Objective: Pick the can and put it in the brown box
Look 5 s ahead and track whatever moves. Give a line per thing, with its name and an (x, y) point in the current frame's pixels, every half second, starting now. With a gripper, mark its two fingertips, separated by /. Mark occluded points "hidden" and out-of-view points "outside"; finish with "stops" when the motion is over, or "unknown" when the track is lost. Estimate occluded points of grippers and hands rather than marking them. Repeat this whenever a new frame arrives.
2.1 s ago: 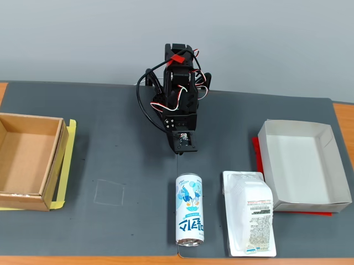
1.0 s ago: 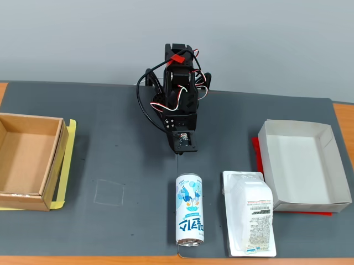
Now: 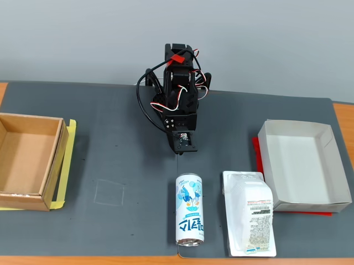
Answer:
gripper: (178, 156)/(178, 156) (178, 156)/(178, 156) (178, 156)/(178, 156) (178, 156)/(178, 156) (178, 156)/(178, 156) (178, 156)/(178, 156) (178, 156)/(178, 156) (178, 156)/(178, 156) (181, 157)/(181, 157) (187, 181)/(183, 181) (205, 196)/(182, 198)

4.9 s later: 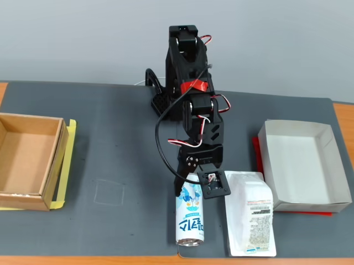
white and blue drink can: (190, 210) (190, 210) (190, 210) (188, 210) (188, 210) (189, 210) (179, 204) (120, 173) (43, 129) (22, 142) (18, 141)
gripper: (203, 194)/(185, 196) (202, 198)/(175, 199) (201, 207)/(173, 207) (200, 215)/(173, 215) (199, 218)/(173, 217) (198, 219)/(183, 218) (195, 212)/(179, 214) (121, 177)/(103, 175) (51, 139)/(34, 135) (30, 153)/(13, 148) (26, 150)/(9, 146)

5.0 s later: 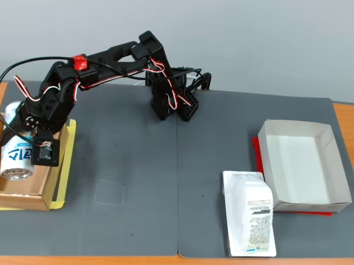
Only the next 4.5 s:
white and blue drink can: (18, 141) (27, 157) (36, 160) stops
gripper: (26, 150)/(9, 146) (26, 149)/outside (35, 145)/(11, 134) (64, 128)/(63, 126) (150, 120)/(148, 120) (186, 127)/(184, 127) (183, 155)/(181, 155) (173, 161)/(173, 161) (173, 156)/(173, 156) (173, 156)/(173, 156)

